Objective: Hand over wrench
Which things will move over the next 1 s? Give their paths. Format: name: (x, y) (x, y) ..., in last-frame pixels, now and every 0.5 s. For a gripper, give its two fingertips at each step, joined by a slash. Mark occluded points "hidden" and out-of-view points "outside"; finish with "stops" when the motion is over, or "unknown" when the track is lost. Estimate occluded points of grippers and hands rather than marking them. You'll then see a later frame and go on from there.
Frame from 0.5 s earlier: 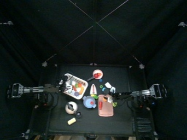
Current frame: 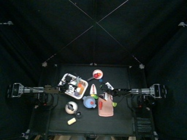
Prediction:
gray toy wrench: (78, 81) (84, 83) (88, 82)
left gripper: (77, 85)/(76, 83) (83, 87)/(82, 85) (87, 85)/(85, 83)
right gripper: (98, 96)/(99, 95) (93, 89)/(93, 87) (92, 87)/(92, 84)

